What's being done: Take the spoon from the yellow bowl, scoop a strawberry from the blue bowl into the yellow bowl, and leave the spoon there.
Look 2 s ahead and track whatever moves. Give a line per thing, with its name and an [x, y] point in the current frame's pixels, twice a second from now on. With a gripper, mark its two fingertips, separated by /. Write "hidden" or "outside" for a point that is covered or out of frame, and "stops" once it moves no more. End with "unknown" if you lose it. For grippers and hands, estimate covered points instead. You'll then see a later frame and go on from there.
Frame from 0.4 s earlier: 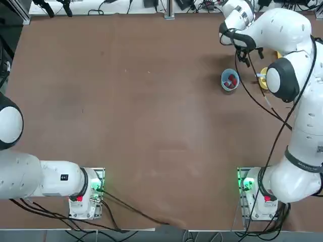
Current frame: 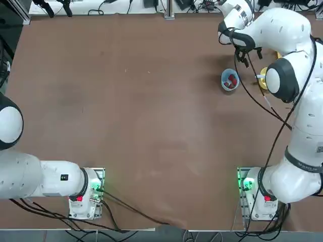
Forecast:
right gripper: [247, 67]/[261, 58] [251, 55]/[266, 46] [260, 38]/[276, 32] [272, 23]/[289, 19] [278, 15]/[296, 13]

